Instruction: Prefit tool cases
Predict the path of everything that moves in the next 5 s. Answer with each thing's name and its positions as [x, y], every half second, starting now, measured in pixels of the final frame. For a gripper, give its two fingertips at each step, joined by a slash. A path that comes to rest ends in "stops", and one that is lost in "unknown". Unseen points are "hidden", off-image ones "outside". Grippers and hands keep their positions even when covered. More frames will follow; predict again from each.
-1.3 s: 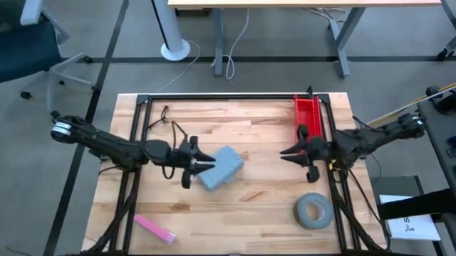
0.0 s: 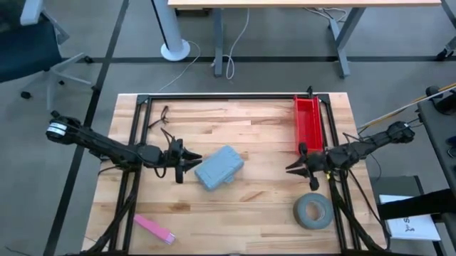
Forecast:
robot's left gripper: [202, 157]/[203, 161] [196, 165]/[196, 170] [195, 175]/[193, 180] [196, 171]/[194, 176] [193, 174]/[192, 179] [184, 173]/[182, 178] [184, 167]/[182, 173] [179, 163]/[177, 170] [179, 162]/[177, 168] [181, 163]/[179, 170] [183, 165]/[181, 172]
robot's right gripper: [286, 172]/[286, 170] [285, 174]/[284, 171] [285, 174]/[284, 171] [285, 173]/[284, 172] [285, 174]/[284, 171] [285, 174]/[284, 171] [285, 173]/[284, 171] [285, 174]/[284, 171] [285, 173]/[284, 172] [292, 167]/[290, 165] [289, 159]/[288, 156]

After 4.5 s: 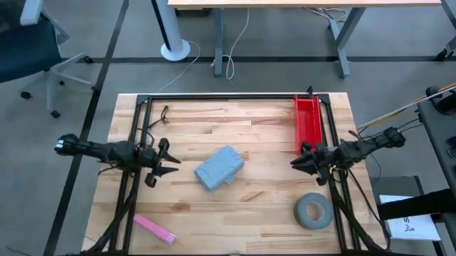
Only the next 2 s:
robot's right gripper: [292, 167]/[290, 165] [289, 159]/[288, 156] [288, 153]/[287, 151] [289, 160]/[288, 157] [289, 160]/[288, 158]

